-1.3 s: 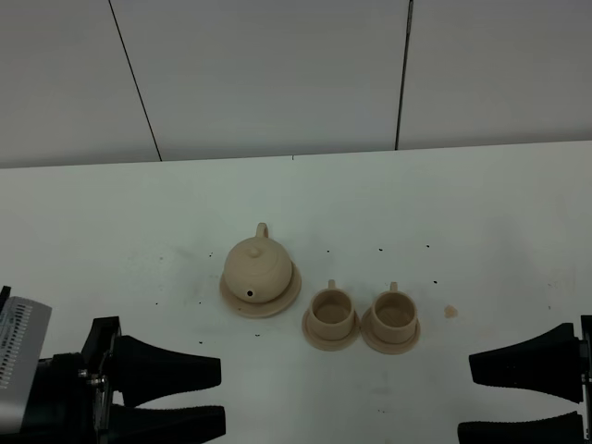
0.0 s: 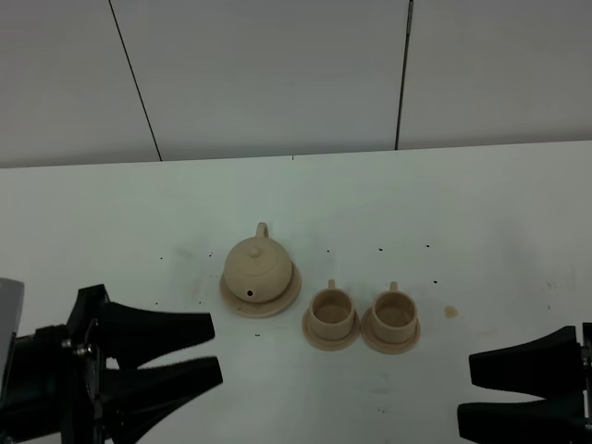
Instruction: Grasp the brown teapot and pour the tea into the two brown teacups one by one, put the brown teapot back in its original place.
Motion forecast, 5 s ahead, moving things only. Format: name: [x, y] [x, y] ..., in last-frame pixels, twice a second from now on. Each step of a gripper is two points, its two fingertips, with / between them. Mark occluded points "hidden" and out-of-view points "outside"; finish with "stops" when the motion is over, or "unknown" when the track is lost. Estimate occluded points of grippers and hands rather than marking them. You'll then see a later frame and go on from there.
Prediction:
left gripper: [212, 326]/[220, 370] [210, 320]/[219, 361] [208, 314]/[218, 352] [205, 308]/[216, 343] [188, 267]/[203, 295] [170, 225]/[190, 246] [142, 202]/[165, 208] [108, 196]/[134, 183] [99, 188]/[132, 176] [200, 177]/[221, 165] [248, 196]/[265, 184]

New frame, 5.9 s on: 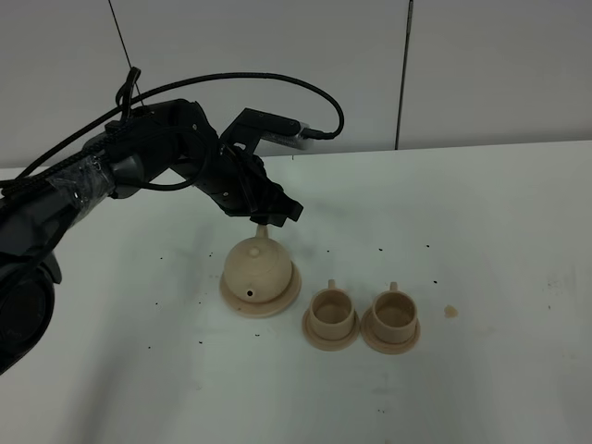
left gripper: [280, 221]/[300, 212] [276, 225]/[295, 217] [270, 229]/[290, 222] [268, 229]/[288, 221] [263, 229]/[284, 219] [260, 228]/[282, 219] [259, 227]/[282, 217] [255, 227]/[279, 217] [252, 223]/[277, 214] [248, 219]/[274, 210] [246, 219]/[273, 211]

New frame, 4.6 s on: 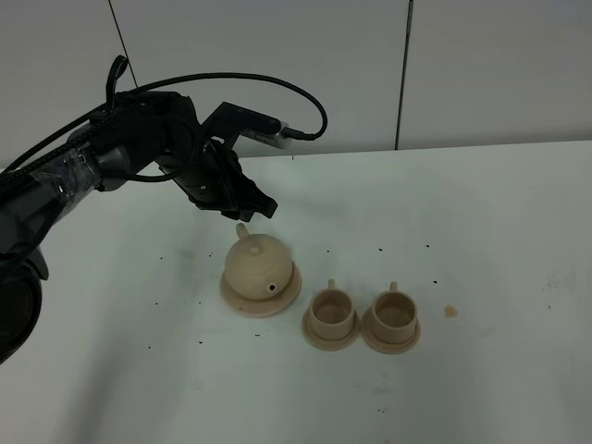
left gripper: [248, 218]/[274, 210] [246, 219]/[273, 211] [244, 220]/[271, 212] [244, 222]/[271, 215] [242, 228]/[270, 220] [239, 236]/[267, 226] [238, 239]/[266, 227] [238, 239]/[266, 227] [233, 240]/[262, 228] [226, 243]/[256, 231] [225, 235]/[254, 225]

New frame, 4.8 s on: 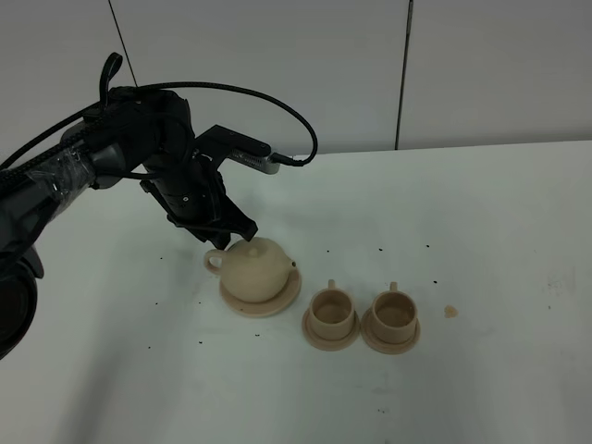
left gripper: [222, 246]/[253, 234] [229, 218]/[257, 211] [235, 190]/[262, 188] [213, 194]/[233, 191] [219, 191]/[198, 195] [205, 202]/[178, 210] [186, 217]/[161, 227] [176, 223]/[144, 237] [191, 230]/[154, 242] [173, 232]/[135, 245] [179, 251]/[140, 260]

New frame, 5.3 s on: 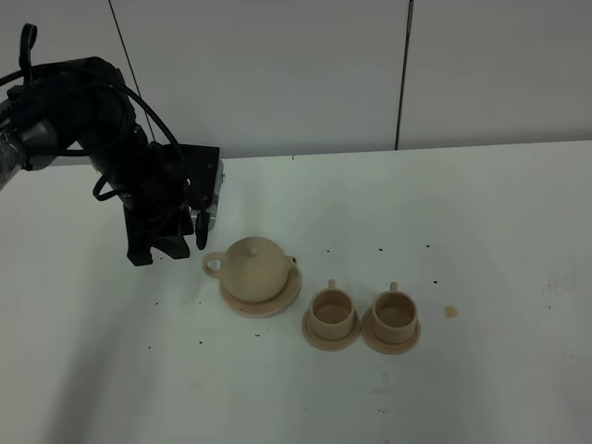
left gripper: [180, 255]/[142, 264] [201, 258]/[165, 268] [209, 257]/[173, 268] [213, 260]/[177, 270] [213, 260]/[177, 270] [211, 259]/[174, 269] [211, 262]/[174, 271] [212, 266]/[175, 274] [214, 267]/[177, 275] [216, 269]/[180, 277] [218, 271]/[182, 280]

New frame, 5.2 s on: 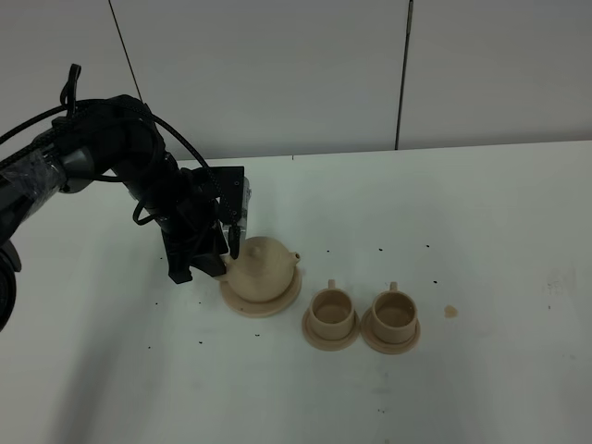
brown teapot: [257, 269] [257, 268] [257, 268] [257, 268] [257, 268] [257, 268] [257, 267] [258, 266] [258, 260] [254, 248] [253, 235]
left gripper: [219, 272]/[183, 280] [219, 269]/[183, 280] [219, 269]/[183, 281] [219, 268]/[182, 281] [219, 268]/[182, 281] [219, 267]/[182, 280] [219, 266]/[181, 279] [220, 265]/[182, 278] [220, 260]/[181, 273] [215, 250]/[174, 262] [213, 237]/[173, 248]

